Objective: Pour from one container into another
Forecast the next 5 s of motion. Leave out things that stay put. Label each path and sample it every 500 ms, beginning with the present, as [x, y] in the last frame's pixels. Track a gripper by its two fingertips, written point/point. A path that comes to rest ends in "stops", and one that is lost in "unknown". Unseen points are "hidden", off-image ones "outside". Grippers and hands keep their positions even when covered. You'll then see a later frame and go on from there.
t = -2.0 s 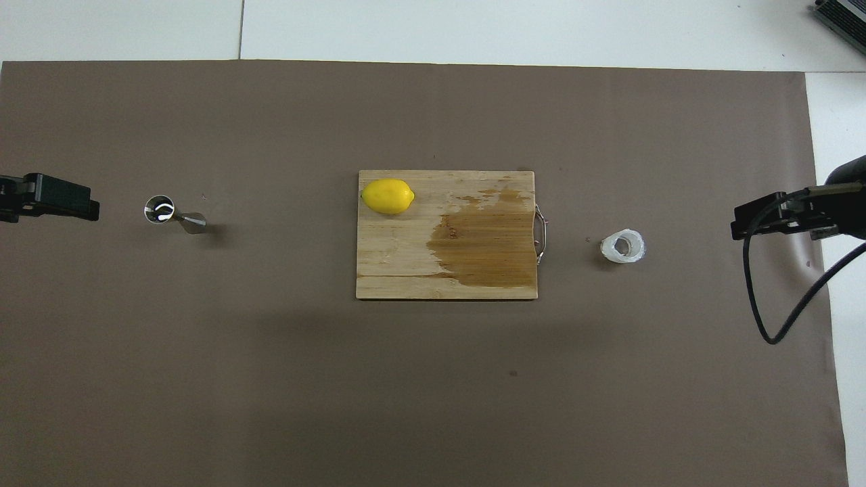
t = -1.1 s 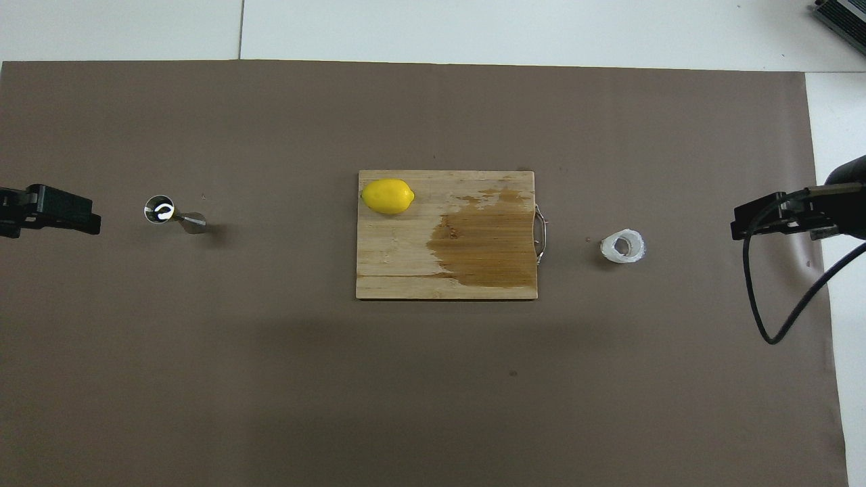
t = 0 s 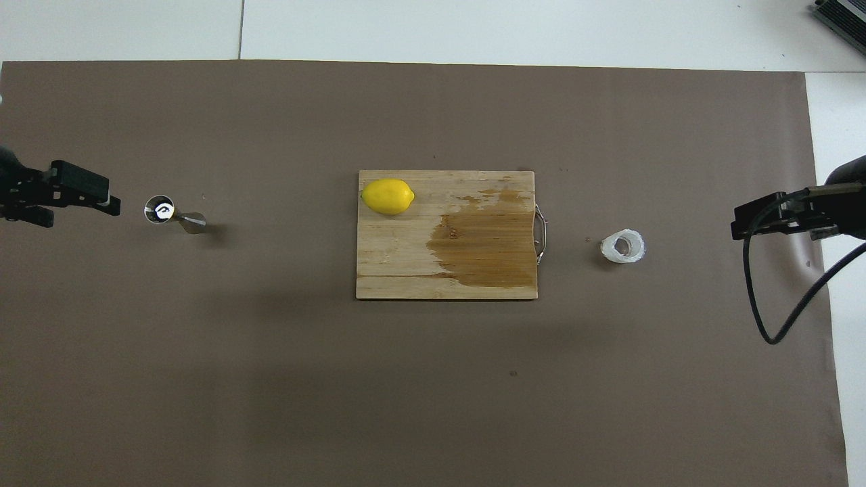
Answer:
robot's left gripper: [115, 164]/[63, 190] [112, 128]/[80, 173] [128, 119]/[106, 166] [137, 127]/[128, 177] [136, 146]/[132, 195] [137, 166]/[136, 214] [151, 186]/[153, 233] [157, 195]/[160, 241] [166, 198]/[169, 244] [174, 193]/[179, 240] [177, 190]/[183, 237]

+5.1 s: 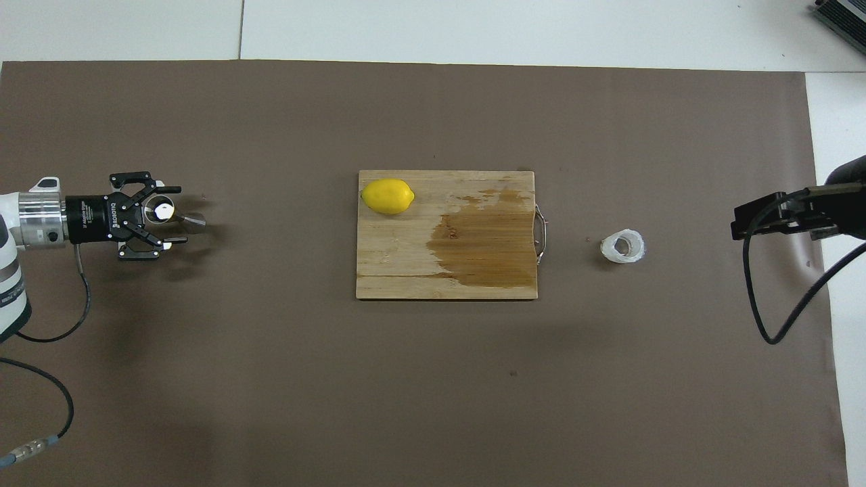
steel jigger: [175, 215] [175, 214] [175, 212] [173, 205] [195, 189] [293, 183] [392, 190] [427, 211] [449, 229] [453, 236] [452, 238]
robot's left gripper: [178, 191]/[185, 237] [183, 202]/[187, 228] [185, 206]/[187, 217] [187, 194]/[190, 206] [233, 178]/[235, 190] [317, 165]/[320, 178] [398, 178]/[403, 190] [438, 204]/[444, 214] [456, 227]/[462, 237] [454, 228]/[460, 239] [431, 204]/[455, 247]
robot's right gripper: [810, 230]/[736, 230] [810, 230]/[736, 230] [810, 230]/[736, 230] [810, 230]/[736, 230] [810, 230]/[736, 230] [810, 230]/[736, 230] [810, 230]/[736, 230] [810, 230]/[736, 230] [810, 232]/[736, 232] [823, 234]/[749, 233] [811, 209]/[755, 241]

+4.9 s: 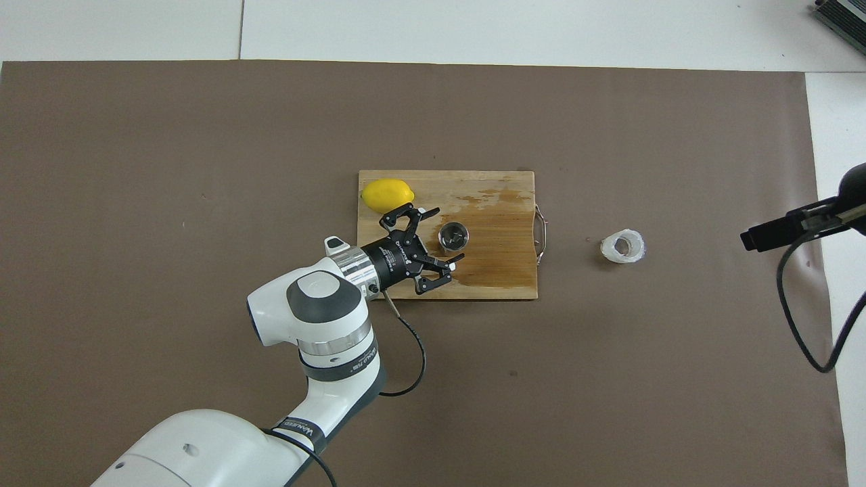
small translucent plastic beaker: [622, 246] [622, 246] [622, 246] [622, 246] [622, 246] [622, 246] [622, 246] [622, 246] [621, 242] [581, 215] [525, 208]
robot's left gripper: [439, 211]/[460, 249] [418, 193]/[439, 239] [390, 192]/[401, 242] [373, 203]/[358, 249] [314, 199]/[271, 230] [225, 204]/[166, 207] [121, 208]/[50, 203] [111, 223]/[38, 218] [112, 238]/[38, 233] stops
robot's right gripper: [811, 221]/[746, 240] [789, 202]/[765, 255] [760, 211]/[762, 269] [696, 212]/[702, 265] [645, 223]/[651, 270] [630, 216]/[633, 263] [618, 228]/[620, 273] [607, 233]/[609, 269] [602, 233]/[603, 255] [559, 206]/[559, 232] [515, 197]/[507, 221]

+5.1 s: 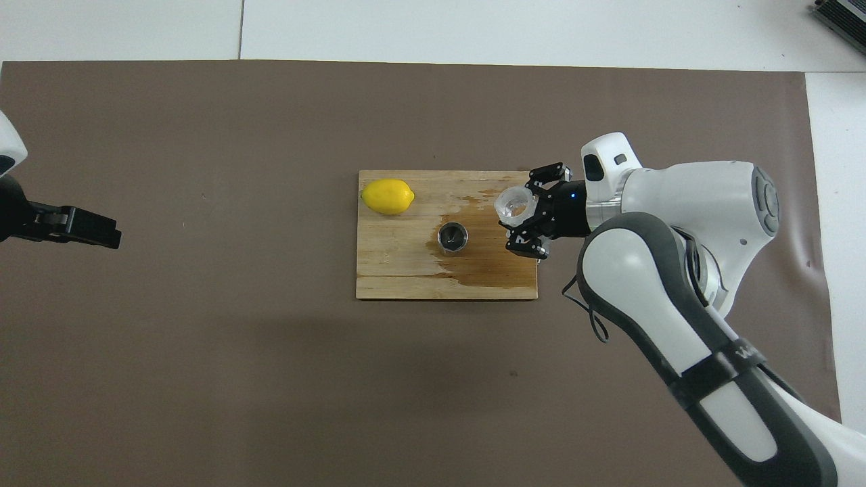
small translucent plastic beaker: [516, 207] [502, 223] [489, 224] [478, 228] stops
robot's right gripper: [509, 199]/[501, 223] [497, 220]/[495, 232] [486, 222]/[484, 235] [477, 221]/[476, 234] [476, 224]/[476, 236] [480, 222]/[479, 234] [481, 221]/[481, 232] [483, 220]/[483, 231] [481, 220]/[481, 231] [481, 220]/[480, 232] [465, 226]/[464, 237]

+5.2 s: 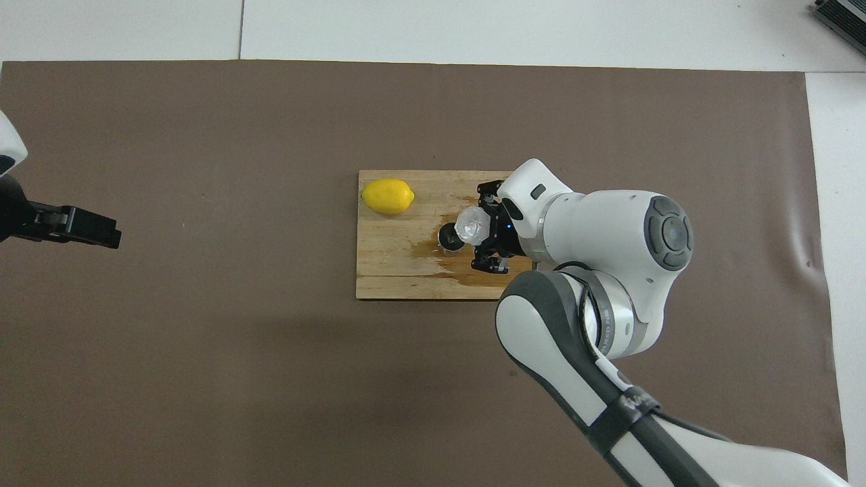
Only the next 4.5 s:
small translucent plastic beaker: [474, 226] [521, 210] [600, 224] [623, 245] stops
robot's right gripper: [468, 221]/[467, 232] [506, 206]/[505, 217] [575, 220]/[574, 231] [594, 238]/[593, 248] [604, 233]/[602, 251] [620, 223]/[619, 268] [663, 237]/[663, 282] [722, 239]/[718, 284] [728, 250]/[703, 280] [705, 257]/[657, 266]

